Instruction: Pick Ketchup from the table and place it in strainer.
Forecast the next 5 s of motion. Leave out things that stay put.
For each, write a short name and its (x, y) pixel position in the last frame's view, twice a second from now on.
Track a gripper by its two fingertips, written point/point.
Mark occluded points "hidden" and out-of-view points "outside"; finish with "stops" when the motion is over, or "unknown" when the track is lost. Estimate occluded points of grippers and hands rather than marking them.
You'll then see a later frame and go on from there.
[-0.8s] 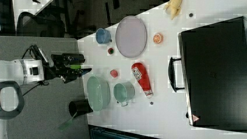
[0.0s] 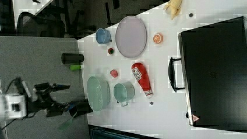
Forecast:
red ketchup bottle: (142, 79) (142, 79) (142, 79) (142, 79) (141, 78) (140, 76) (118, 76) (97, 75) (83, 80) (78, 91) (80, 92)
black robot gripper: (70, 87)/(74, 105) (91, 82)/(95, 94) (112, 76)/(115, 83) (132, 71)/(136, 72) (139, 74)/(143, 75) (143, 78)/(148, 78) (123, 78)/(128, 78) (103, 78)/(107, 78) (89, 83)/(93, 83) (83, 94)/(86, 94) (85, 94)/(88, 94)

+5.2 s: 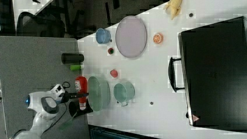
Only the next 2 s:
red ketchup bottle: (81, 92) (96, 93) (98, 93) stops
black robot gripper: (86, 94)/(89, 94) (93, 94)/(97, 95) (88, 86)/(94, 91) (81, 76)/(90, 86) (77, 69)/(87, 83)

